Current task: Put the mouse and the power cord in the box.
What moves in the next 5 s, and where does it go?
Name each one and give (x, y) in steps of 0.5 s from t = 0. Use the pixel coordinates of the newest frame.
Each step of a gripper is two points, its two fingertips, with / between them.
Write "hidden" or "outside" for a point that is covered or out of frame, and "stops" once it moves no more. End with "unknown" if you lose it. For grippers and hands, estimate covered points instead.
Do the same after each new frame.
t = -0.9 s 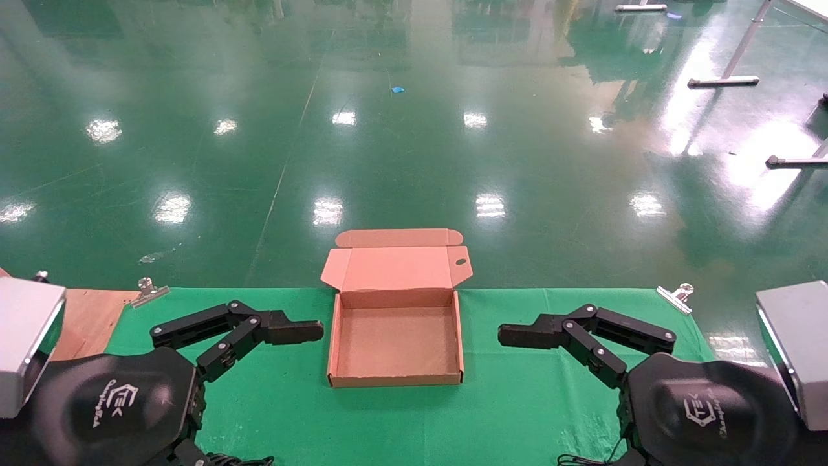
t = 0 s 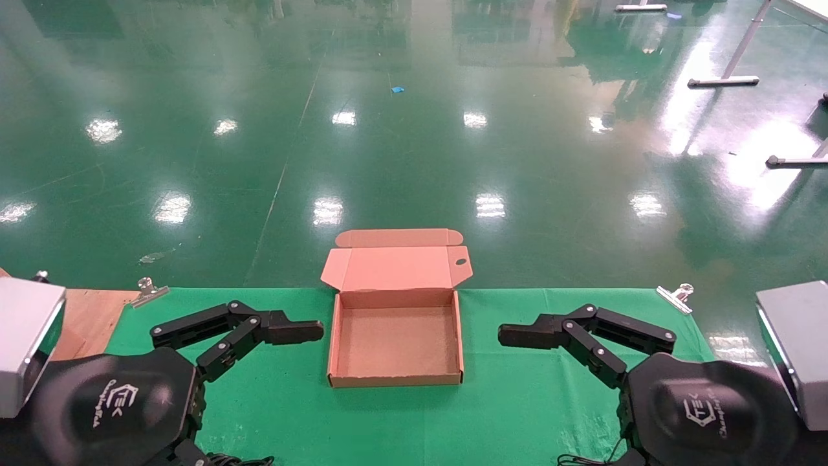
black power cord: (235, 462) (235, 462) (235, 462) (235, 462) (235, 462) (235, 462) (235, 462) (235, 463) hidden (288, 348) (363, 237)
black wired mouse: (581, 462) (581, 462) (581, 462) (581, 462) (581, 462) (581, 462) (581, 462) (582, 462) (581, 445) (551, 351) (491, 263)
robot's left gripper: outside/(320, 356) outside/(342, 423) outside/(282, 438) outside/(236, 433) outside/(233, 434) outside/(226, 436) outside/(222, 446) outside (219, 463)/(224, 449) (274, 339)/(279, 327) (332, 245)/(336, 233)
robot's right gripper: outside/(508, 377) outside/(542, 458) outside outside/(632, 441) outside/(609, 441) outside/(600, 439) outside/(601, 447) outside/(609, 465) (613, 452)/(610, 446) (553, 329)/(552, 325) (488, 252)/(487, 248)

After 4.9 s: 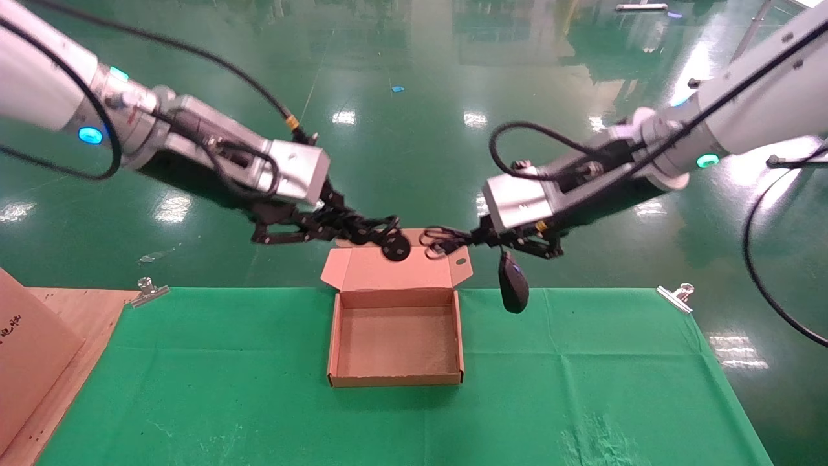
black power cord: (365, 233) (357, 251) (406, 324) (400, 328) (395, 332) stops
black wired mouse: (495, 267) (472, 249) (494, 287) (488, 293) (473, 301) (421, 319) (401, 333) (402, 340) (402, 347) stops
robot's left gripper: (328, 251)/(332, 238) (341, 253)/(345, 243) (389, 303)/(390, 294) (394, 312)/(396, 300) (389, 305)/(389, 282) (311, 326)/(307, 279) (266, 332)/(259, 276) (265, 333)/(258, 277) (267, 333)/(259, 277) (288, 340)/(278, 280) (311, 354)/(299, 287)
robot's right gripper: (494, 260)/(492, 255) (494, 244)/(492, 240) (518, 273)/(517, 268) (521, 287)/(520, 283) (484, 286)/(483, 282) (423, 298)/(422, 294) (400, 309)/(398, 305) (404, 317)/(403, 313) (406, 322)/(403, 310) (402, 367)/(402, 333) (397, 401)/(408, 346)

